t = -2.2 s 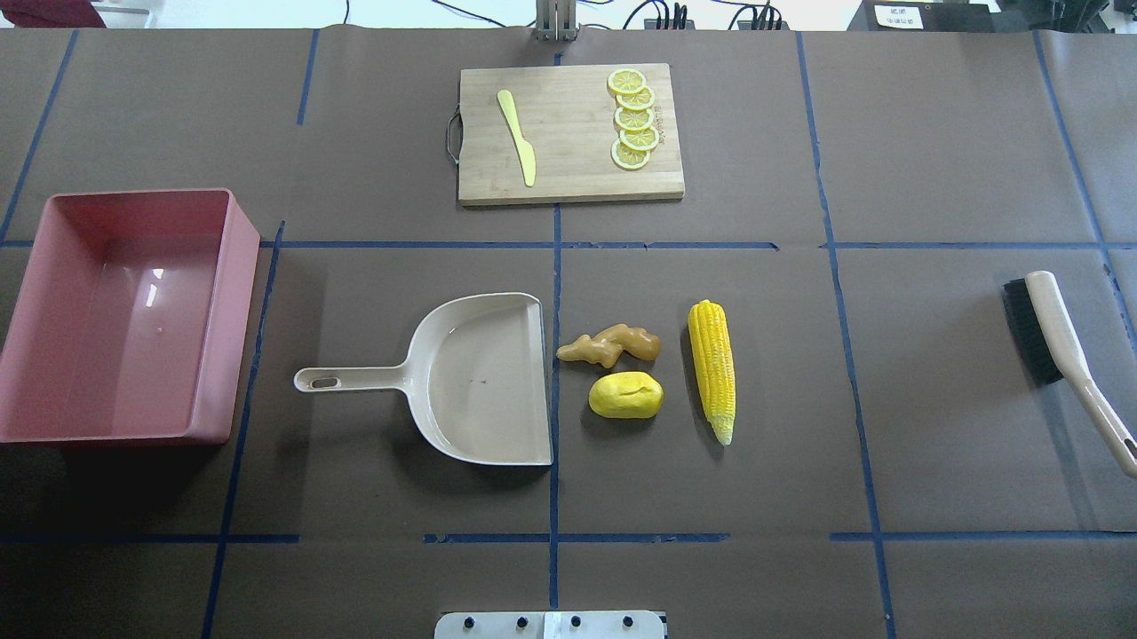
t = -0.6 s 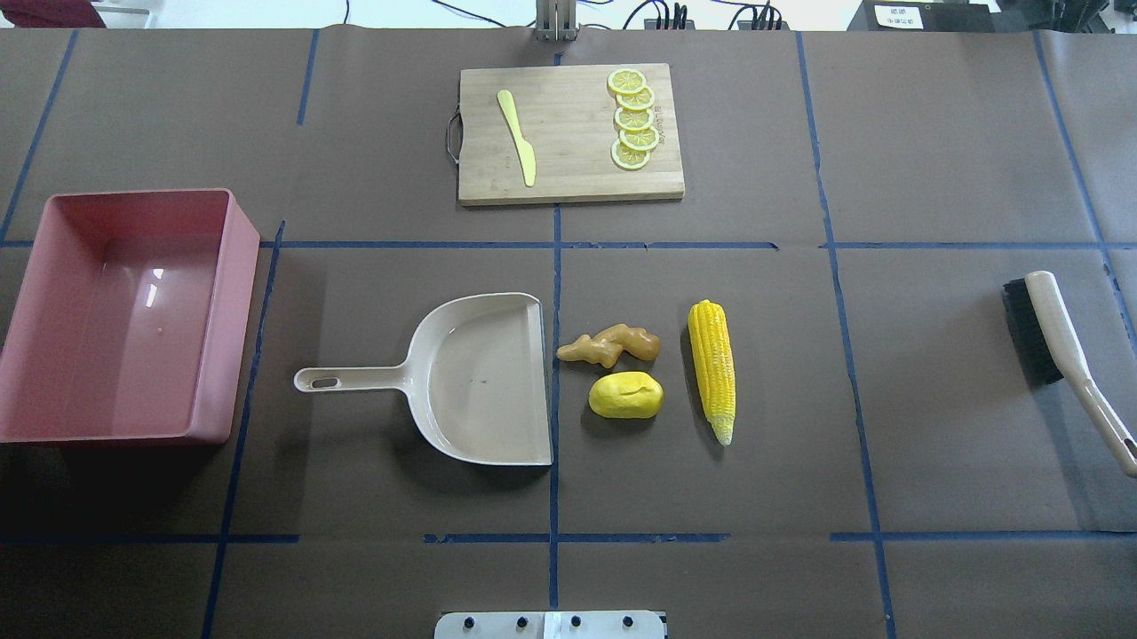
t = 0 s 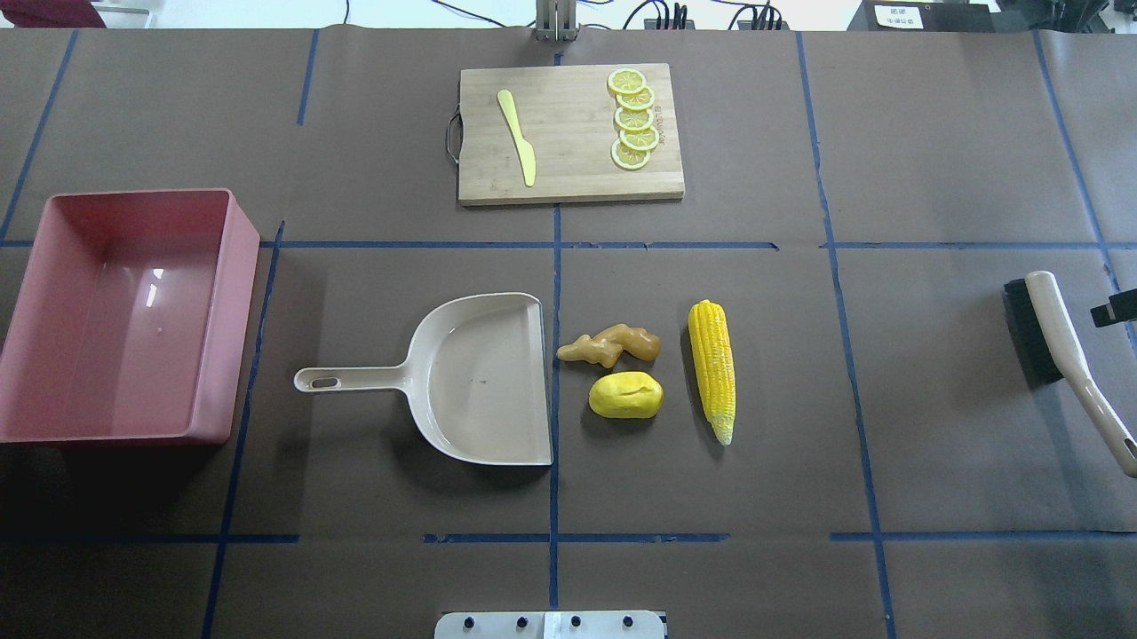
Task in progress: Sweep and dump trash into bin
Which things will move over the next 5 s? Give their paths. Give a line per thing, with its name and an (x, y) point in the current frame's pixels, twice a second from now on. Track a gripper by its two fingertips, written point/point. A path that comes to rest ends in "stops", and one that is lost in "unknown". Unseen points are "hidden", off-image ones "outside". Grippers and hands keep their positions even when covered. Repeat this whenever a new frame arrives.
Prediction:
white hand brush with black bristles: (1064, 359) (1064, 359) (1064, 359) (1062, 360) (1060, 360) (1058, 349) (1053, 326) stops
robot's left gripper: outside outside outside outside outside outside outside (34, 162)/(61, 214) (196, 209)/(211, 268) (291, 261)/(303, 325) (333, 301)/(343, 367)
robot's right gripper: (1102, 317)/outside (1090, 374)/outside (1069, 404)/(1131, 394) (1057, 417)/(1110, 407) (1070, 418)/(1086, 415) (1069, 405)/(1086, 402) (1054, 385)/(1072, 382) stops

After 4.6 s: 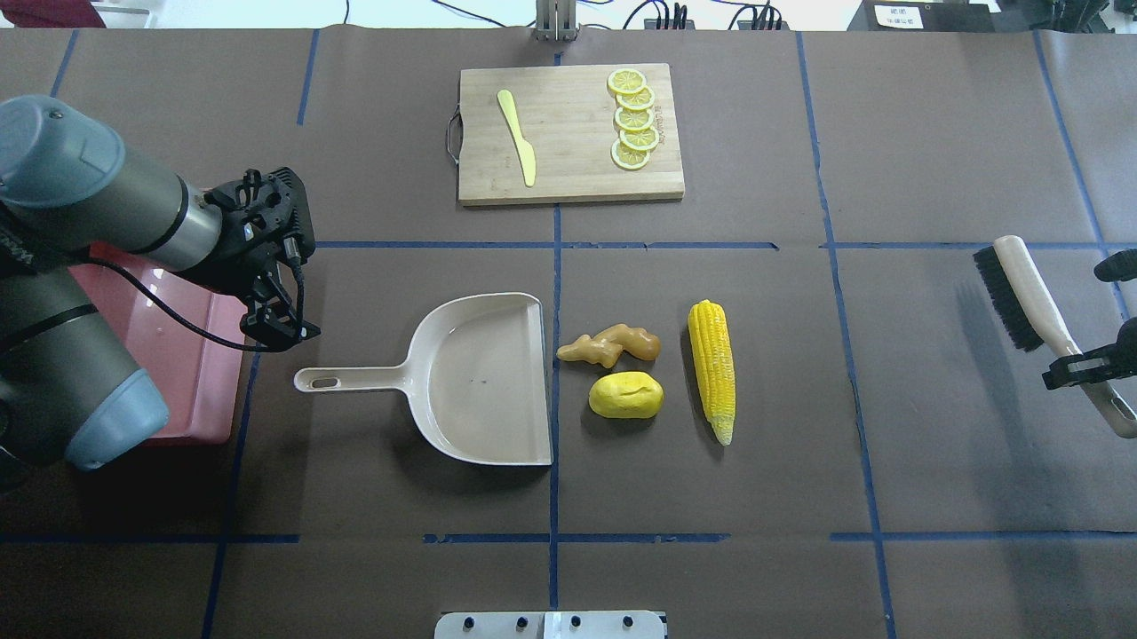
beige dustpan: (457, 380) (457, 380) (457, 380) (457, 380) (457, 380) (456, 382) (452, 375) (446, 348) (448, 347) stops
robot's left gripper: (304, 270)/(315, 335) (340, 309)/(350, 376) (359, 339)/(366, 407) (367, 360)/(373, 426) (373, 377)/(378, 438) (378, 385)/(381, 433) (375, 374)/(374, 396) (371, 342)/(369, 364) (371, 334)/(369, 356) (375, 339)/(373, 360) (380, 341)/(377, 362)

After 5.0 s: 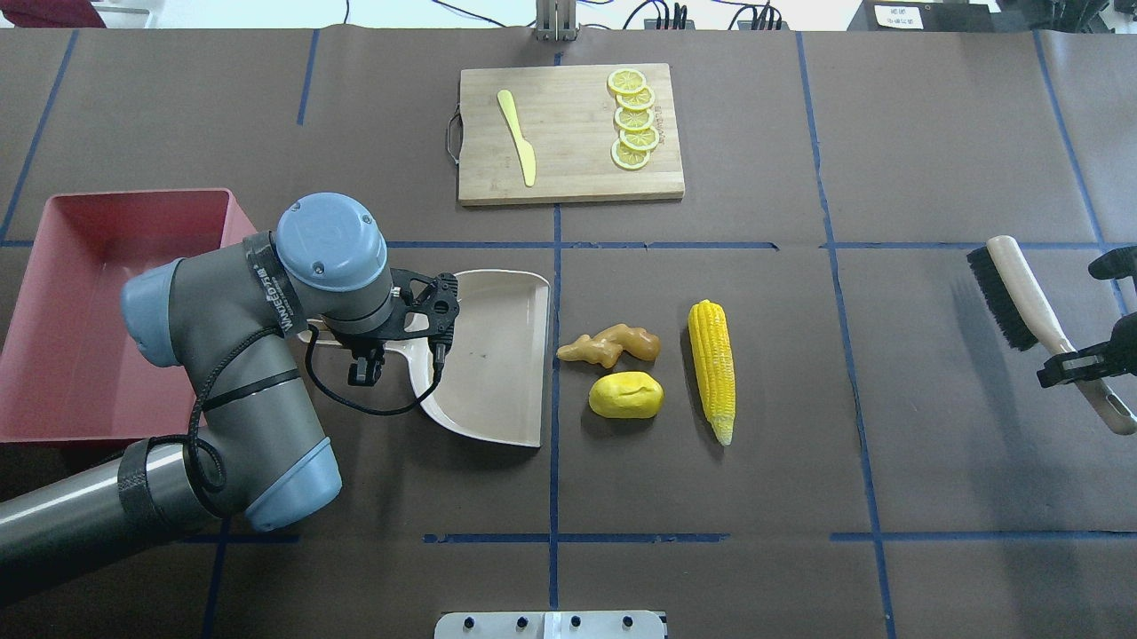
white hand brush with black bristles: (1043, 319) (1043, 319) (1034, 321) (1013, 325) (956, 334) (894, 357) (831, 376) (765, 387) (726, 395) (691, 401) (652, 406)
yellow corn cob: (712, 369) (712, 369) (712, 369) (712, 369) (712, 369) (712, 369) (712, 369) (712, 369) (672, 373) (646, 373) (610, 376)
brown ginger root: (609, 346) (609, 346) (609, 346) (609, 346) (609, 346) (609, 346) (609, 346) (609, 346) (599, 346) (577, 349) (545, 359)
yellow potato: (625, 396) (625, 396) (625, 396) (625, 396) (625, 396) (625, 396) (625, 396) (625, 396) (619, 396) (595, 398) (558, 404)
robot's right gripper: (1044, 379)/(1062, 376) (1043, 379)/(1061, 376) (1042, 379)/(1059, 376) (1009, 383)/(1026, 382) (951, 391)/(968, 392) (885, 416)/(902, 417) (824, 431)/(841, 431) (754, 441)/(771, 441) (710, 450)/(727, 450) (670, 454)/(688, 455) (623, 454)/(641, 456)

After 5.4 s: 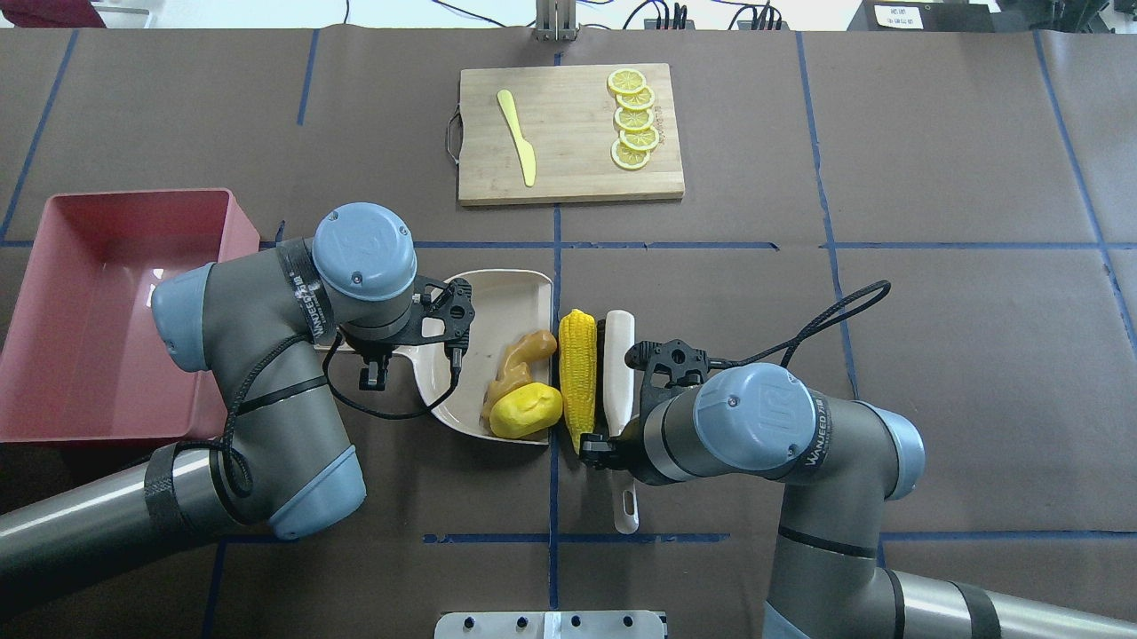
white hand brush with black bristles: (618, 410) (588, 410) (573, 411) (563, 413) (552, 415) (544, 415) (537, 413) (534, 409) (538, 401) stops
yellow corn cob: (577, 378) (555, 376) (539, 376) (525, 376) (511, 376) stops
brown ginger root: (517, 369) (493, 364) (480, 358) (472, 347) (464, 337) (462, 330) stops
yellow potato: (526, 410) (499, 406) (487, 404) (479, 404) (471, 403) (464, 400) (457, 394) stops
robot's right gripper: (597, 462)/(615, 464) (563, 460)/(581, 463) (550, 468)/(568, 471) (535, 469)/(553, 472) (524, 468)/(542, 471) (518, 468)/(536, 471) (509, 466)/(527, 469) (506, 463)/(525, 466) (508, 452)/(527, 456) (518, 452)/(536, 455) (521, 452)/(540, 455)

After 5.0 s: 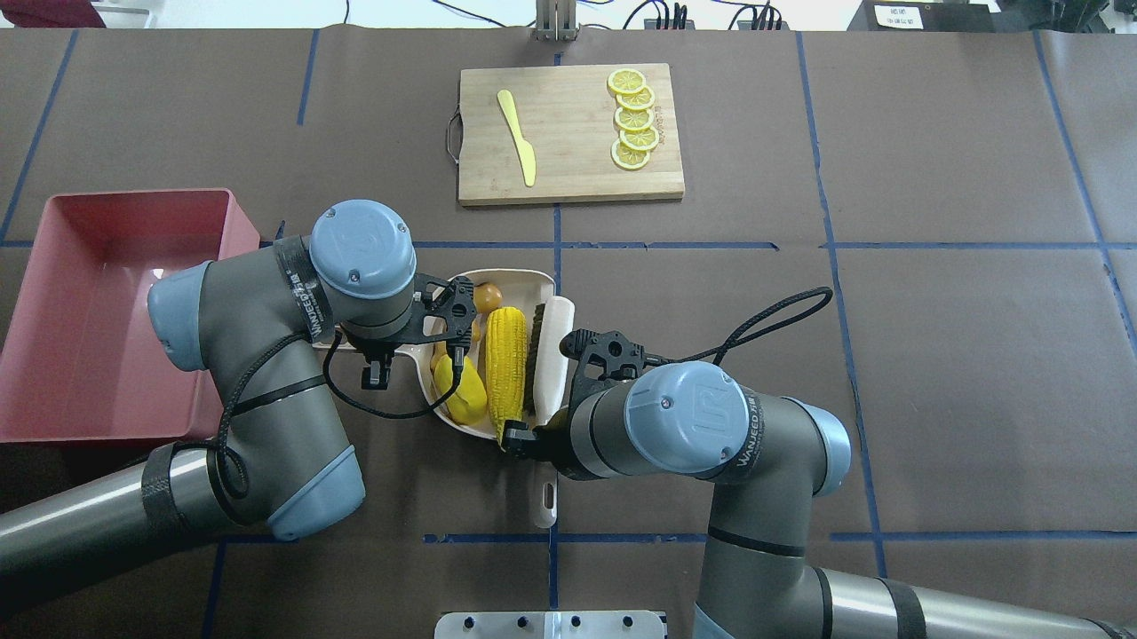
white hand brush with black bristles: (547, 401) (552, 404) (557, 408) (572, 416) (603, 413) (617, 409) (623, 408) (627, 407) (631, 405) stops
beige dustpan: (460, 353) (460, 353) (460, 353) (460, 353) (463, 349) (459, 323) (424, 294) (341, 276) (231, 266) (122, 255) (48, 245)
yellow corn cob: (506, 375) (508, 375) (509, 375) (510, 375) (511, 370) (508, 345) (471, 313) (389, 294) (285, 284) (180, 275) (108, 263)
brown ginger root: (465, 327) (465, 327) (465, 327) (465, 327) (467, 321) (461, 296) (420, 269) (339, 249) (239, 234) (139, 219) (70, 205)
yellow potato: (460, 389) (463, 389) (466, 389) (467, 389) (469, 384) (464, 362) (428, 336) (342, 317) (228, 303) (115, 289) (41, 277)
robot's left gripper: (384, 343)/(382, 364) (384, 343)/(382, 364) (384, 343)/(382, 364) (384, 342)/(382, 364) (385, 339)/(382, 360) (380, 321)/(379, 343) (339, 298)/(340, 320) (269, 282)/(268, 305) (156, 231)/(150, 254) (28, 227)/(17, 250) outside
robot's right gripper: (521, 452)/(540, 455) (526, 453)/(544, 457) (531, 458)/(550, 462) (547, 468)/(566, 471) (589, 467)/(609, 469) (608, 462)/(627, 462) (613, 461)/(632, 461) (621, 457)/(640, 457) stops

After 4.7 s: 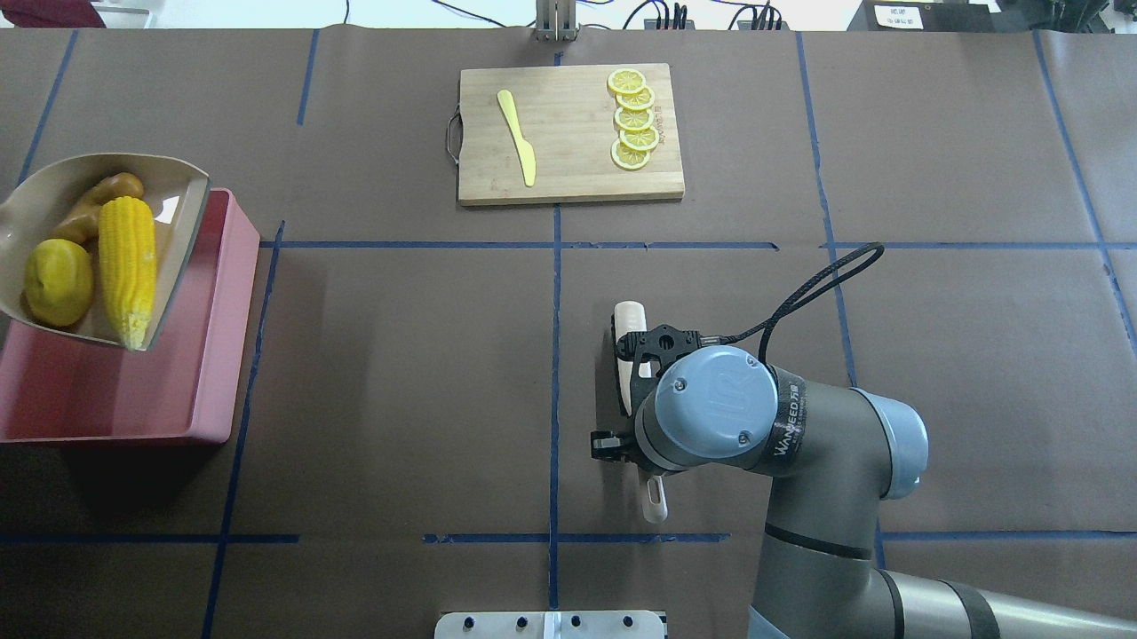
beige dustpan: (68, 250) (29, 239) (10, 235) (4, 237) (0, 240) (0, 244) (0, 244) (9, 242) (36, 226) (101, 215) (211, 231)
yellow corn cob: (128, 270) (87, 257) (67, 254) (61, 258) (122, 273) (201, 288) (193, 288) (188, 288) (188, 288) (188, 288) hidden
brown ginger root: (89, 211) (52, 199) (27, 192) (11, 188) (22, 202) (79, 253) (135, 313) (174, 355) stops
yellow potato: (59, 282) (23, 271) hidden hidden hidden (86, 311) (148, 362) (192, 398) stops
robot's left gripper: outside outside outside outside outside outside outside outside outside outside (150, 261)/(151, 287)

